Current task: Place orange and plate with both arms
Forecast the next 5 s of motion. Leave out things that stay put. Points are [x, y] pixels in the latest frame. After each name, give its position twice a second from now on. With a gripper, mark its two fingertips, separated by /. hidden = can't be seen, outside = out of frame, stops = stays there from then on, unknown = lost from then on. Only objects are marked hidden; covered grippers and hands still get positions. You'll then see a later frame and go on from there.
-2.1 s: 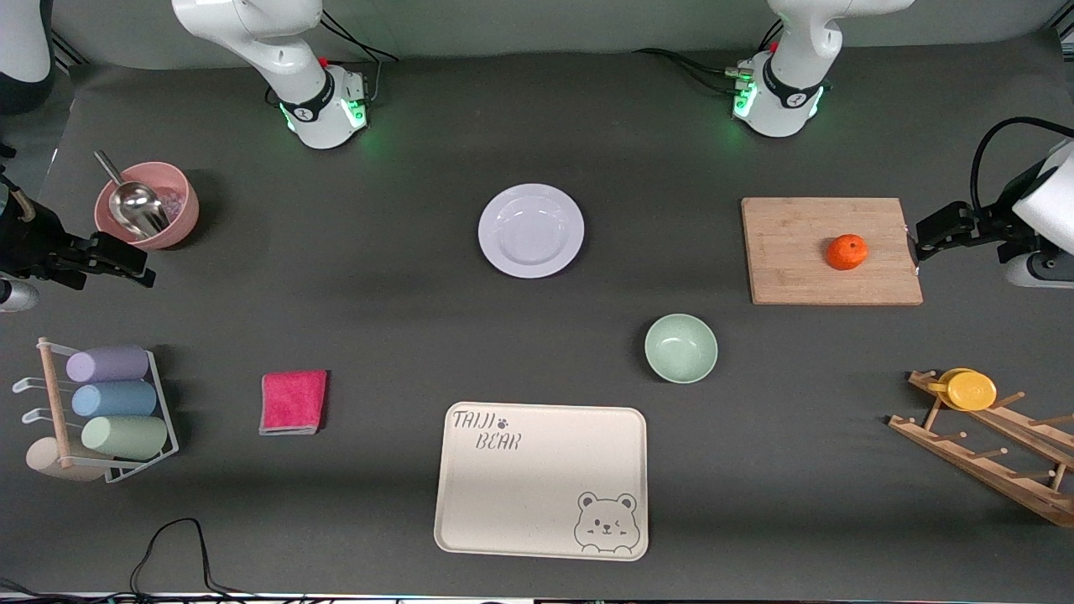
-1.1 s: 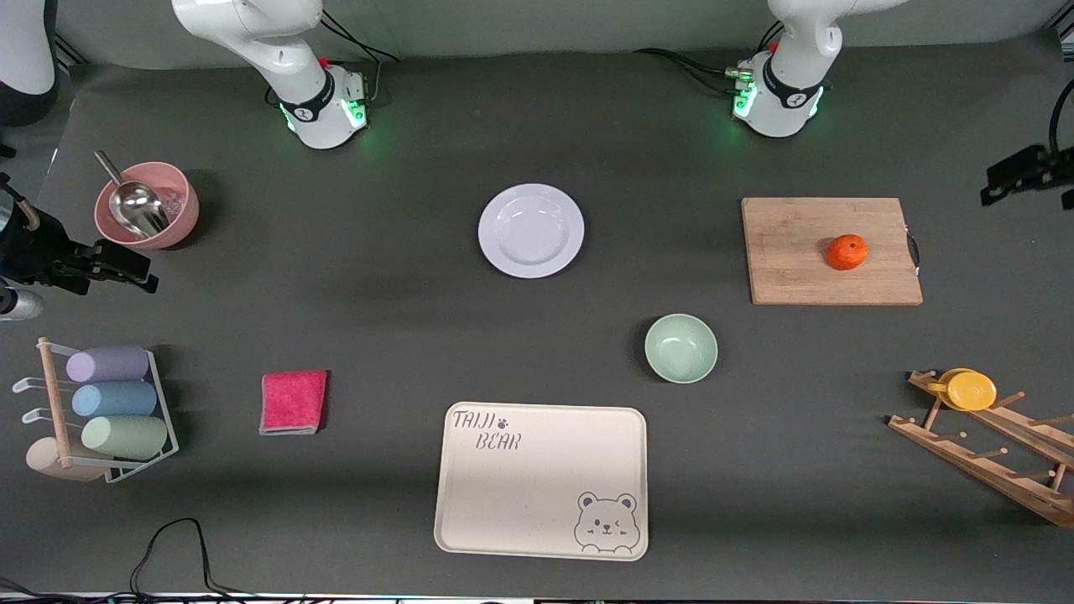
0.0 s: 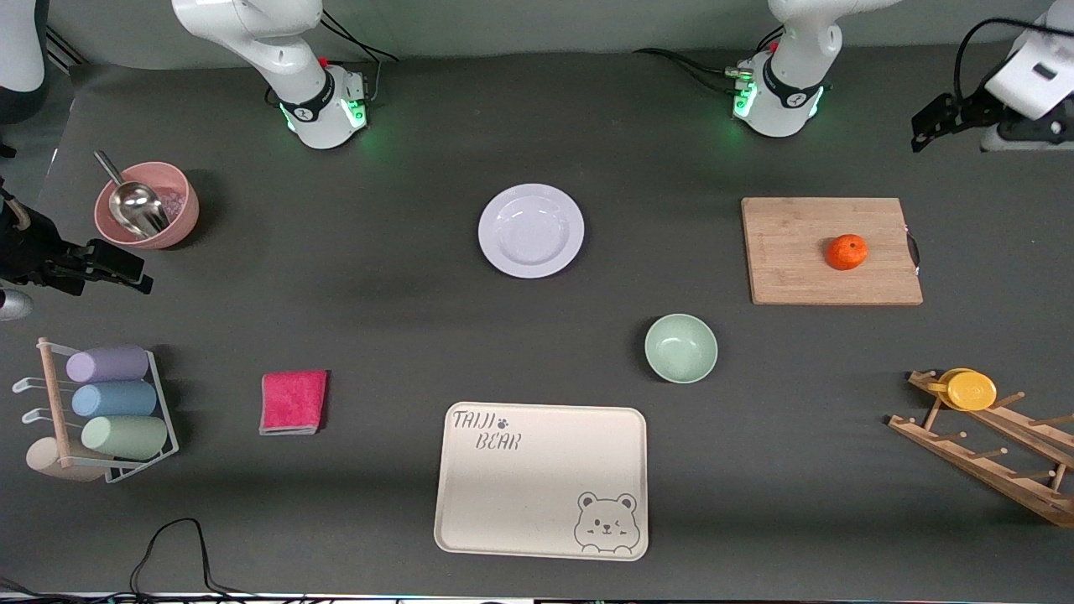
orange: [847, 252] [847, 252] [847, 252] [847, 252] [844, 253] [851, 253] [862, 255] [937, 223] [873, 207] [688, 219] [574, 213]
robot's left gripper: [917, 147]/[980, 147] [874, 205]/[926, 204] [845, 235]/[892, 234] [830, 254]/[874, 254] [826, 251]/[869, 251] [835, 251]/[867, 251] [845, 252]/[878, 252] [924, 215]/[968, 216] [858, 199]/[907, 200] [622, 218]/[663, 216] [532, 206]/[568, 201]
robot's right gripper: [85, 289]/[148, 288] [103, 292]/[161, 290] [120, 296]/[174, 293] [160, 311]/[207, 306] [252, 348]/[282, 348] [323, 366]/[340, 374] [369, 360]/[377, 376] [382, 340]/[386, 352] [392, 301]/[395, 302] [409, 272]/[411, 260] [424, 256]/[424, 243]

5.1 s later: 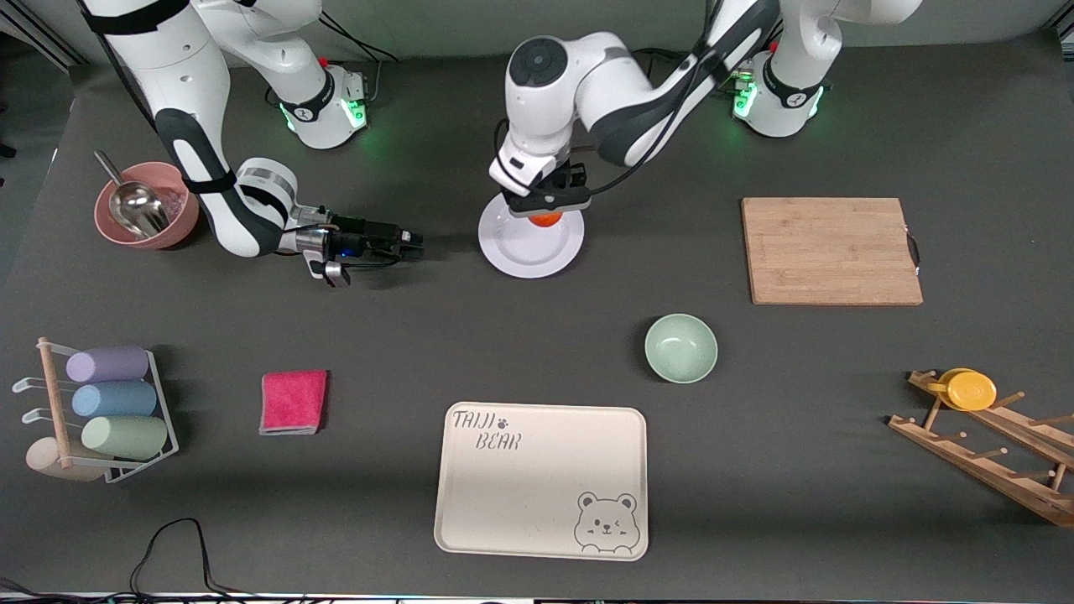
orange: [545, 211] hidden hidden [534, 237] [534, 237] [534, 237] [534, 237] [534, 237] [534, 237] [537, 228] [539, 222]
robot's left gripper: [526, 208]/[560, 203] [514, 234]/[545, 228] [513, 237]/[543, 232] [516, 234]/[557, 227] [538, 223]/[587, 211] [706, 231]/[772, 217] [885, 257]/[957, 248] [941, 279]/[1012, 275] [929, 274]/[1006, 271] [924, 251]/[998, 250] [918, 249]/[992, 250]
robot's right gripper: [425, 253]/[425, 241] [434, 250]/[432, 239] [444, 247]/[442, 237] [450, 245]/[449, 235] [466, 238]/[468, 224] [471, 245]/[474, 226] [480, 247]/[483, 228] [487, 247]/[490, 227] [494, 245]/[496, 229] [498, 241]/[498, 239] [498, 241]/[498, 240]

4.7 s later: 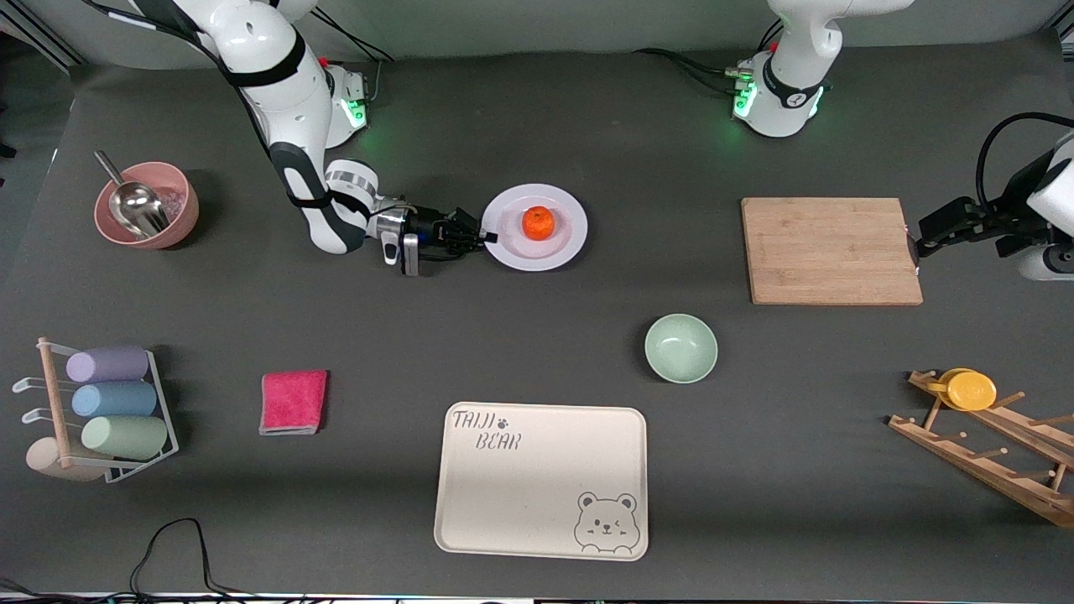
orange: [539, 223] [540, 222] [538, 225] [527, 244] [515, 297] [510, 372] [514, 423] [520, 446] [527, 469] stops
white plate: [534, 226] [536, 226] [535, 230] [523, 249] [510, 302] [505, 377] [509, 427] [515, 450] [522, 473] stops
robot's right gripper: [498, 240]/[498, 239] [498, 242]/[498, 241] [500, 244]/[500, 243] [482, 263]/[482, 262] [467, 317]/[467, 316] [455, 394]/[455, 393] [460, 462]/[461, 462] [467, 485]/[468, 485] [477, 483]/[477, 483] stops

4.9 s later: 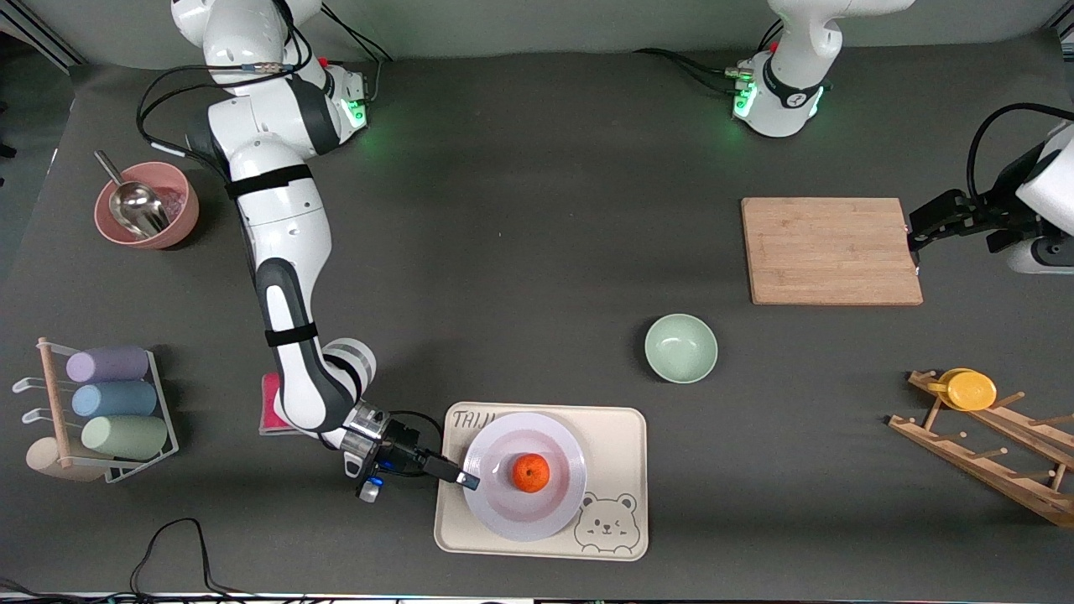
robot's right gripper: [475, 482]/[478, 486] [455, 490]/[459, 495] [418, 495]/[429, 495] [365, 454]/[389, 448] [287, 398]/[323, 390] [226, 349]/[272, 349] [134, 337]/[192, 334] [128, 340]/[188, 336] [99, 339]/[159, 332] [73, 329]/[137, 312] [44, 312]/[109, 295]

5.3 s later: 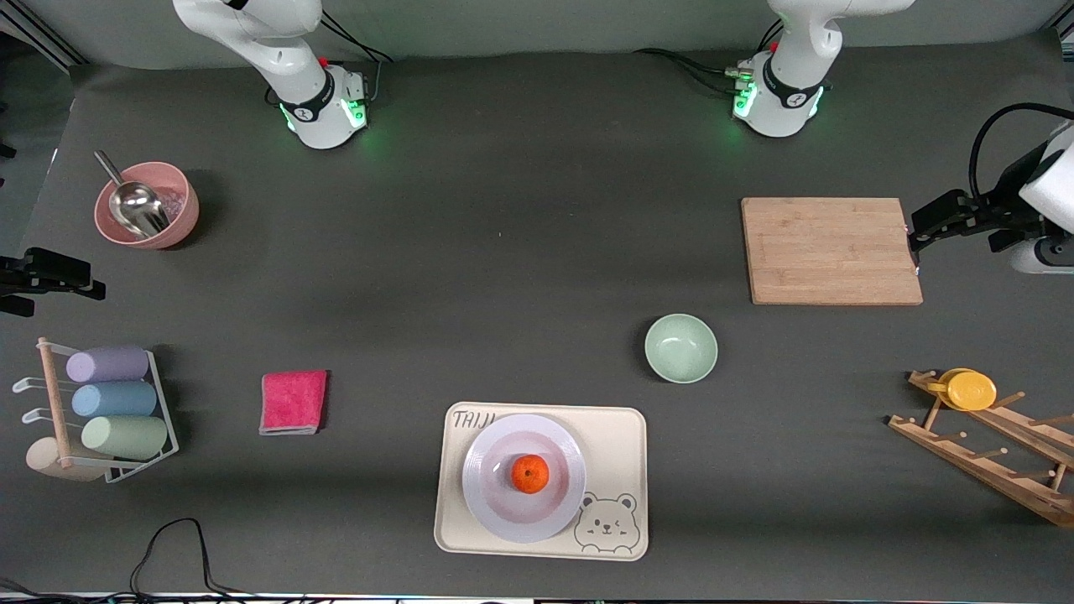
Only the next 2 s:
robot's right gripper: [36, 309]/[102, 293] [90, 284]/[152, 267] [97, 257]/[159, 240] [103, 252]/[163, 248] [90, 250]/[152, 246]

